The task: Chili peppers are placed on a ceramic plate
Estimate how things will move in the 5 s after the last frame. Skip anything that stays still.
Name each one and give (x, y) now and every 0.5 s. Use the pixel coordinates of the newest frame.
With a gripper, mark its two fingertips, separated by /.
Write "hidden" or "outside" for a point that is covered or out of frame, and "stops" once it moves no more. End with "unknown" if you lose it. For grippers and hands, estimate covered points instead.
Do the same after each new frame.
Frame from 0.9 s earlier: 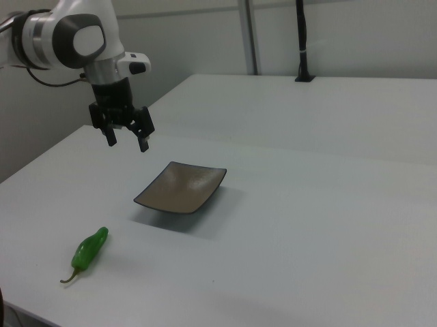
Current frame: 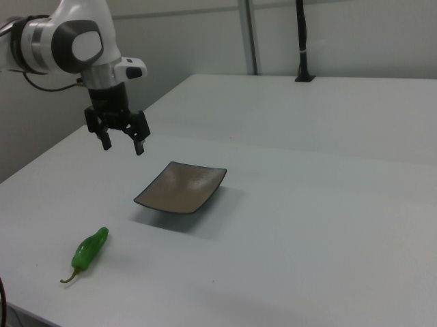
green chili pepper: (89, 251) (89, 251) (89, 251) (89, 251) (89, 250) (94, 242) (110, 213) (127, 185) (144, 174) (161, 179) (178, 184)
gripper: (140, 154)/(110, 149) (109, 180)/(76, 179) (97, 217)/(64, 218) (104, 241)/(72, 242) (107, 251)/(77, 251) (99, 257)/(83, 257) (97, 241)/(83, 241) (125, 190)/(111, 188) (163, 179)/(150, 176) (180, 185)/(167, 182) (188, 189)/(175, 186)

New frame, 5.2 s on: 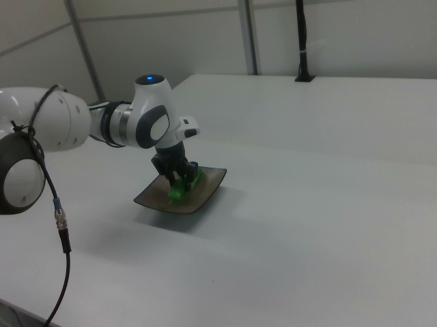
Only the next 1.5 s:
gripper: (189, 190)/(175, 186) (193, 184)/(168, 178) (174, 152)/(147, 147) (148, 132)/(119, 127)

